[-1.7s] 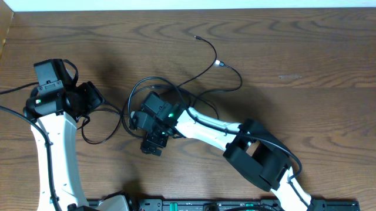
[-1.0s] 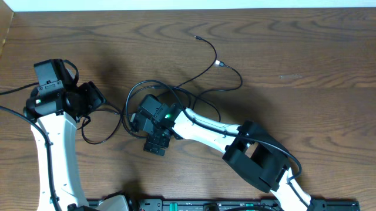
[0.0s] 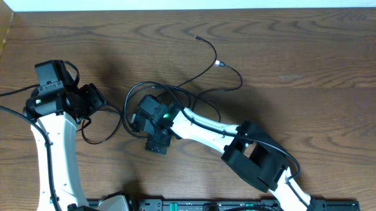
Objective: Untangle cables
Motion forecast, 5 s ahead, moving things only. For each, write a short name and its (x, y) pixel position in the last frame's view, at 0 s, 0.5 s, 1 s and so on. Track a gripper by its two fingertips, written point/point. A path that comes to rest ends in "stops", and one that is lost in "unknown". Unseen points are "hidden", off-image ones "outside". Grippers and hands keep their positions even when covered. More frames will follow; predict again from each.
black cable with small plug: (144, 103) (144, 103) (144, 103) (146, 102) (153, 102) stops
black cable with silver USB plug: (186, 104) (186, 103) (200, 95) (227, 87) (259, 86) (260, 87) (261, 89) (260, 93) (258, 97) stops
robot's right gripper: (154, 149)/(161, 124) (154, 145)/(160, 123) (158, 131)/(158, 131) (197, 99)/(197, 99) (227, 95)/(227, 95) (282, 64)/(282, 64) (272, 66)/(272, 66) (227, 83)/(234, 82) (211, 90)/(224, 87) (208, 90)/(220, 87) (209, 92)/(221, 87)

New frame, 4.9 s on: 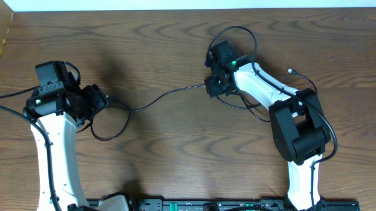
robot's right gripper: (208, 91)/(220, 87) (213, 92)/(224, 85) (215, 90)/(227, 82) (214, 86)/(227, 77) (223, 82)/(239, 71) (227, 80)/(243, 70) (223, 79)/(240, 71) (225, 81)/(242, 74) (223, 85)/(239, 79) (211, 84)/(227, 79) (201, 90)/(217, 83)

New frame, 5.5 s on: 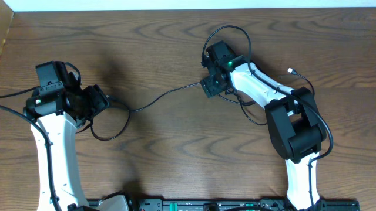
black cable with silver USB plug: (256, 95) (256, 95) (256, 93) (259, 87) (284, 72) (349, 109) (355, 143) (349, 157) (349, 160) stops
robot's left gripper: (89, 112)/(107, 99) (89, 112)/(107, 99) (89, 112)/(107, 99) (90, 112)/(107, 100) (91, 113)/(108, 100) (92, 114)/(109, 101) (99, 111)/(116, 101) (115, 108)/(133, 100) (123, 107)/(141, 101) (123, 111)/(142, 106) (122, 115)/(141, 110)
robot's right gripper: (206, 90)/(222, 83) (208, 89)/(224, 81) (213, 86)/(213, 86) (212, 69)/(212, 69) (303, 16)/(303, 16) outside outside outside outside outside outside

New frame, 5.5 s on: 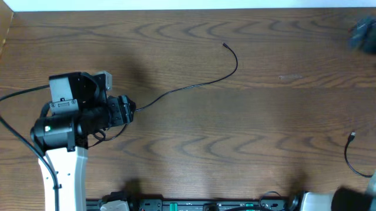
black cable with small plug: (153, 102) (153, 102) (153, 102) (153, 102) (153, 102) (153, 102) (153, 102) (156, 101) (173, 98) (190, 94) (203, 91)
robot's left gripper: (113, 109)/(134, 105) (98, 104)/(121, 98) (67, 116)/(89, 101) (75, 111)/(96, 97) (108, 113)/(127, 104) (130, 121)/(148, 114) (124, 116)/(144, 109) (127, 115)/(146, 108) (145, 113)/(164, 109) (181, 106)/(200, 107) (204, 112)/(222, 114)
robot's right gripper: (350, 30)/outside (243, 79)/(271, 75) (180, 105)/(200, 91) (181, 95)/(201, 83) (209, 81)/(233, 74) (211, 75)/(236, 68) (222, 71)/(248, 65) (222, 71)/(248, 65) (231, 67)/(258, 61) (256, 66)/(285, 63) (272, 65)/(302, 65)

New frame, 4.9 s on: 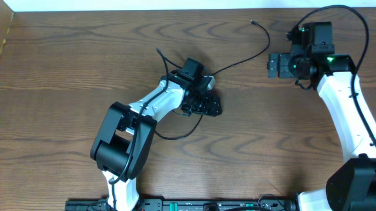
black cable with small plug: (203, 91) (203, 91) (203, 91) (203, 91) (203, 91) (203, 91) (203, 91) (204, 92) (205, 93) (207, 97) (209, 100)
robot's left gripper: (203, 111)/(221, 113) (194, 113)/(215, 116) (158, 90)/(183, 90) (143, 91)/(167, 89) (136, 101)/(160, 97) (145, 107)/(168, 103) (142, 106)/(167, 103) stops
robot's right gripper: (269, 65)/(299, 65) (273, 65)/(303, 66) (265, 68)/(294, 68) (257, 68)/(287, 69) (226, 67)/(252, 63) (210, 63)/(232, 58) (217, 53)/(240, 50) (220, 61)/(242, 58) (221, 65)/(244, 63) (226, 81)/(250, 78) (218, 95)/(241, 87)

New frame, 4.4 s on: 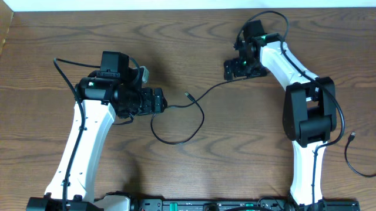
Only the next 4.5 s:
black cable with small plug: (207, 97) (209, 100) (208, 103) stops
robot's left gripper: (141, 108)/(166, 105) (141, 108)/(166, 105) (141, 108)/(166, 105) (141, 106)/(166, 103) (129, 101)/(154, 95) (115, 104)/(139, 94) stops
robot's right gripper: (226, 78)/(250, 76) (220, 91)/(243, 85) (218, 101)/(238, 90) (212, 109)/(227, 96) (199, 108)/(216, 95) (185, 119)/(205, 104) (190, 117)/(201, 109) (196, 113)/(196, 113) (187, 116)/(202, 107) (185, 115)/(201, 106)

